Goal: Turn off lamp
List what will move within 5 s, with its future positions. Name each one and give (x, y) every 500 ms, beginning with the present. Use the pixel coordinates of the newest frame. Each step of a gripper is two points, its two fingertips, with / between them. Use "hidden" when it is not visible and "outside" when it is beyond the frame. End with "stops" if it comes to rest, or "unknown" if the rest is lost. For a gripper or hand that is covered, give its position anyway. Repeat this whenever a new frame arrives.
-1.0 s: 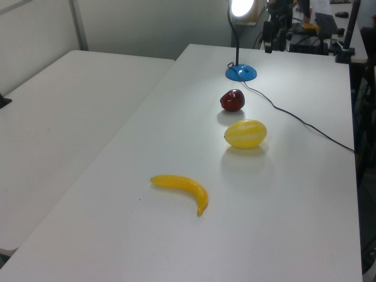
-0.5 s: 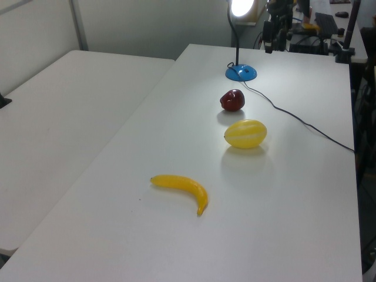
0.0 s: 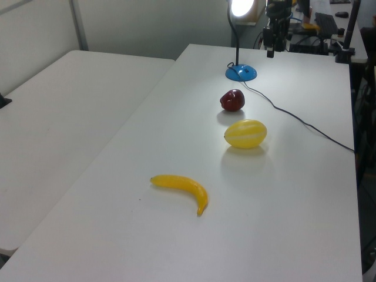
gripper: (280, 52)/(272, 58) (267, 57)/(265, 58) (253, 59)/(252, 60) (250, 62)/(249, 62) (248, 64)/(246, 65) (246, 65)/(245, 66) (246, 66)/(246, 66) (247, 69)/(246, 70) (247, 71)/(247, 71) (248, 73)/(248, 73) (249, 73)/(249, 74)

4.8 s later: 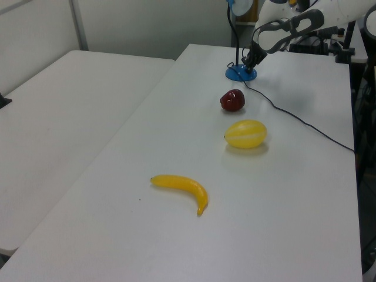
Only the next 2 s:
gripper: (249, 73)/(249, 74) (249, 74)/(249, 74) (248, 76)/(248, 76) (260, 63)/(258, 64) (275, 53)/(267, 62)

